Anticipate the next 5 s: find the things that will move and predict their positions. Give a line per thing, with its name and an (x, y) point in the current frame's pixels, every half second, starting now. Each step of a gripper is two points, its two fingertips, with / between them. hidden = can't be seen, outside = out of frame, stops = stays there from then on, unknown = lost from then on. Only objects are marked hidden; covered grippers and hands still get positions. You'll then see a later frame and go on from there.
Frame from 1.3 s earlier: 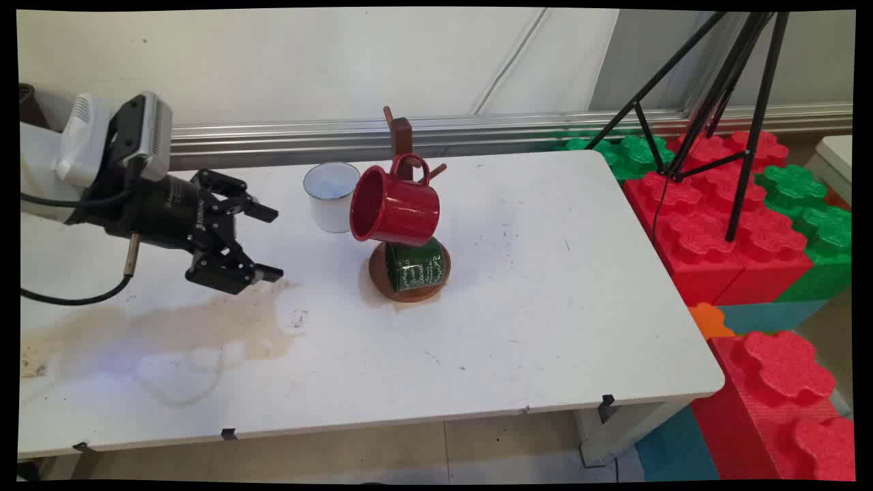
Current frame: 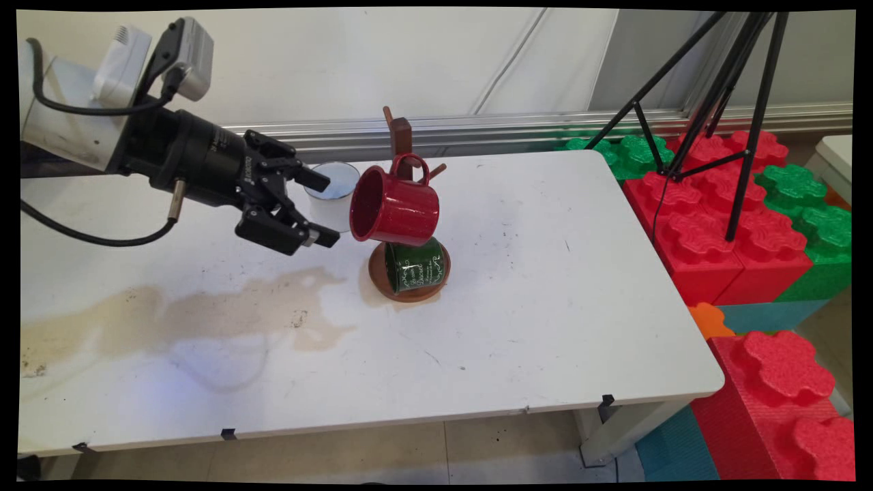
black two-finger gripper: (327, 184)/(337, 239) (339, 182)/(356, 236) (359, 187)/(382, 238) (374, 192)/(402, 238) (385, 198)/(413, 237) (395, 205)/(422, 237) (404, 212)/(429, 237) (408, 220)/(421, 234) (413, 227)/(421, 236) (418, 233)/(426, 243) (406, 249)/(414, 260)

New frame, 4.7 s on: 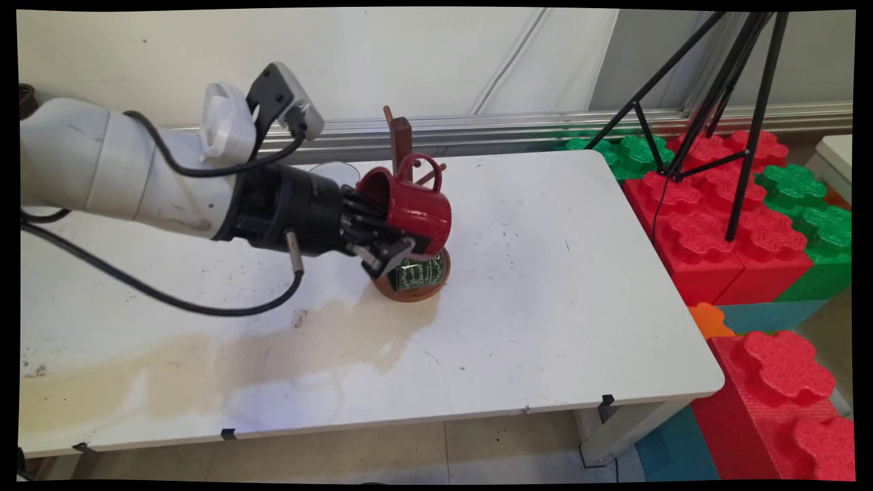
red mug: (405, 210) (382, 232) (336, 240) (307, 238) (293, 233) (279, 229) (284, 232) (295, 240) (300, 247) (300, 252) (298, 256)
black two-finger gripper: (419, 236)/(427, 247) (389, 260)/(396, 272) (343, 270)/(347, 282) (312, 266)/(315, 278) (296, 259)/(298, 270) (280, 252)/(280, 262) (283, 253)/(283, 261) (293, 259)/(293, 267) (295, 266)/(295, 275) (295, 272)/(293, 281) (298, 266)/(292, 292)

